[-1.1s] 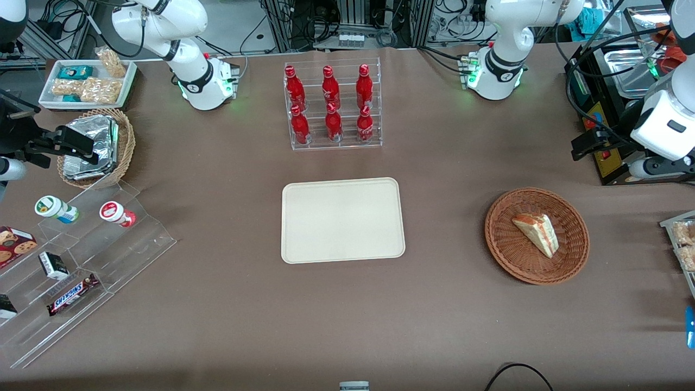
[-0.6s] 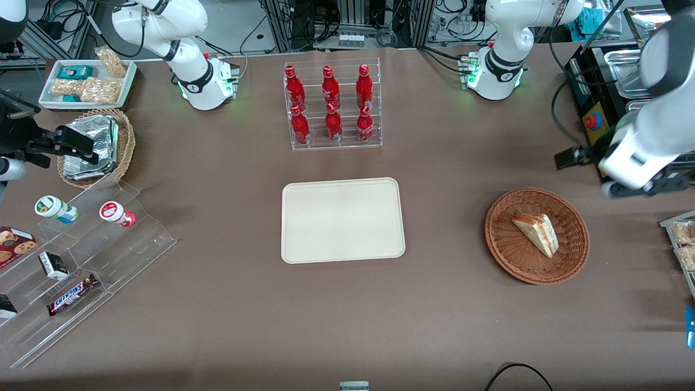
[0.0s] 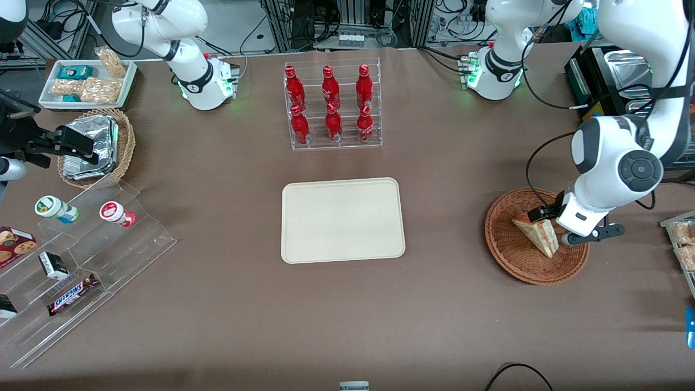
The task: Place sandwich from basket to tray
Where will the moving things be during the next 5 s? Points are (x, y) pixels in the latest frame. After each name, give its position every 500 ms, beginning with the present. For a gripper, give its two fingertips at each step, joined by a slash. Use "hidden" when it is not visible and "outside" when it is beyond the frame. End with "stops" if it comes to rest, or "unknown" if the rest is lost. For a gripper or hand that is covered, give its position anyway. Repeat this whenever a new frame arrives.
triangular sandwich: (539, 232) (539, 232) (539, 232) (535, 224) (441, 224) (367, 227) (343, 229) (337, 226) stops
gripper: (538, 218)/(570, 210) (537, 236)/(553, 212) (532, 232)/(540, 217) (536, 209)/(543, 204) (446, 203)/(451, 202) (358, 210)/(363, 209) (341, 216)/(346, 215) (335, 212)/(340, 211) (325, 212)/(345, 207) (342, 215)/(372, 206) (397, 221)/(427, 206)

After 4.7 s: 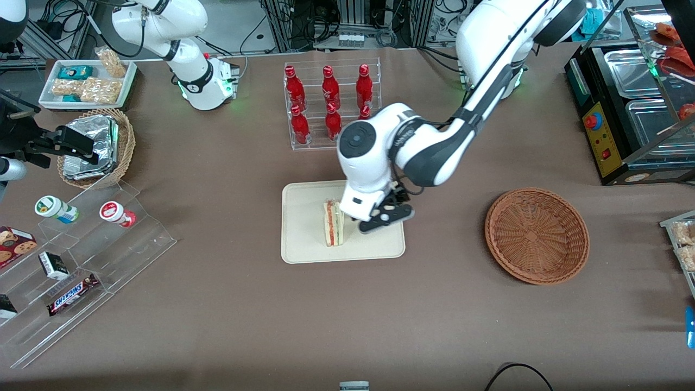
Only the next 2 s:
gripper: (369, 219)/(399, 207) (419, 218)/(450, 204) (475, 188)/(514, 180) (519, 149)/(564, 143) (545, 150)/(590, 145)

